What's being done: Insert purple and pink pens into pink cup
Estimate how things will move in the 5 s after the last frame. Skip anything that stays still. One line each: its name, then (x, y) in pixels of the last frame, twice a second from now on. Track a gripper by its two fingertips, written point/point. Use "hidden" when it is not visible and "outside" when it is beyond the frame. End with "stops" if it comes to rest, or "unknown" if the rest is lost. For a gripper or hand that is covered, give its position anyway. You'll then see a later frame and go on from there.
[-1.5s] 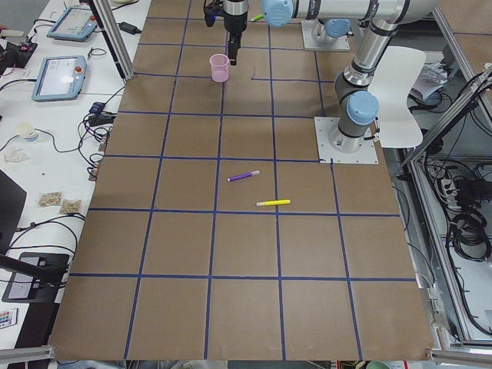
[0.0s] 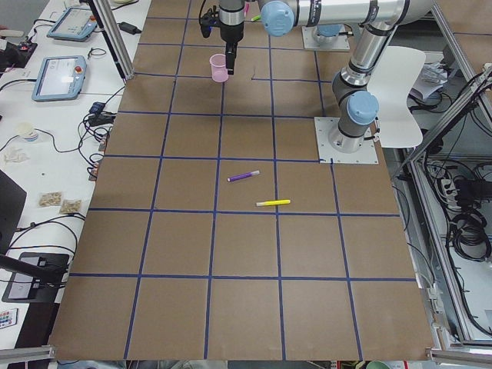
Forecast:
purple pen: (244, 176) (244, 176) (244, 176) (244, 176) (244, 176) (244, 176) (244, 176) (241, 174) (235, 167) (228, 161) (222, 144)
robot's left gripper: (231, 75)/(234, 59) (229, 113)/(225, 95) (226, 143)/(223, 124) (228, 167)/(223, 148) (232, 180)/(224, 162) (233, 183)/(225, 166) (235, 185)/(228, 171) (234, 183)/(230, 175) (232, 180)/(230, 177) (218, 169)/(216, 166) (204, 143)/(203, 140)
robot's right gripper: outside outside outside (252, 6)/(239, 4) (249, 9)/(239, 8) (248, 11)/(240, 9) (246, 11)/(243, 10) (245, 9)/(243, 9) outside outside (228, 0)/outside

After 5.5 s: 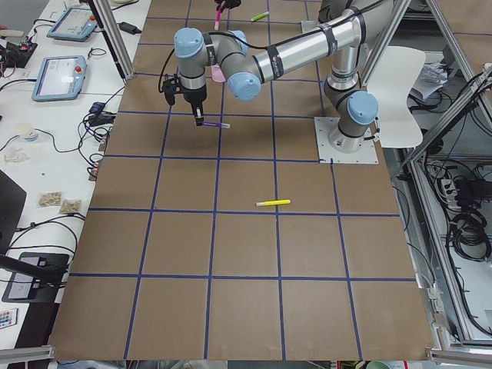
purple pen: (215, 124) (215, 123) (214, 122) (214, 122) (215, 121) (215, 120) (215, 119) (212, 109) (207, 89) (207, 67) (209, 60)
pink pen: (218, 19) hidden hidden (218, 59) (218, 61) stops
robot's left gripper: (200, 125)/(199, 122) (199, 124)/(199, 121) (199, 123)/(198, 120) (199, 123)/(198, 119) (199, 123)/(199, 120) (200, 122)/(199, 119) (200, 120)/(199, 117) (198, 110)/(198, 107) (191, 87)/(191, 84) (194, 65)/(194, 62) (199, 55)/(197, 52)
robot's right gripper: (220, 14)/(217, 13) (219, 31)/(216, 30) (220, 41)/(217, 40) (222, 46)/(219, 46) (222, 49)/(219, 49) (226, 48)/(214, 47) (218, 31)/(206, 27) (216, 9)/(204, 2) outside outside outside

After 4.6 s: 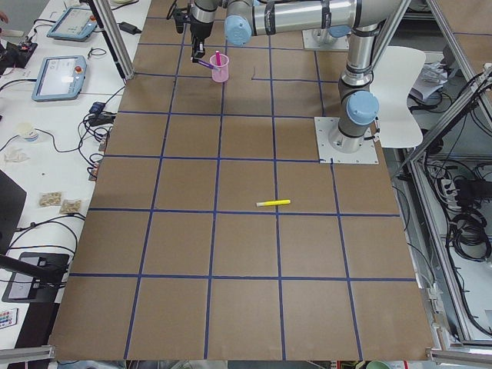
purple pen: (207, 65) (209, 59) (211, 53) (213, 52) (214, 53) (215, 55) (216, 57) (217, 60) (217, 64) stops
robot's left gripper: (195, 63)/(194, 60) (199, 54)/(198, 51) (201, 50)/(199, 47) (203, 51)/(202, 48) (203, 52)/(202, 49) (205, 53)/(204, 50) (205, 55)/(204, 52) (206, 56)/(205, 53) (208, 58)/(205, 49) (207, 55)/(201, 40) (207, 64)/(204, 49)

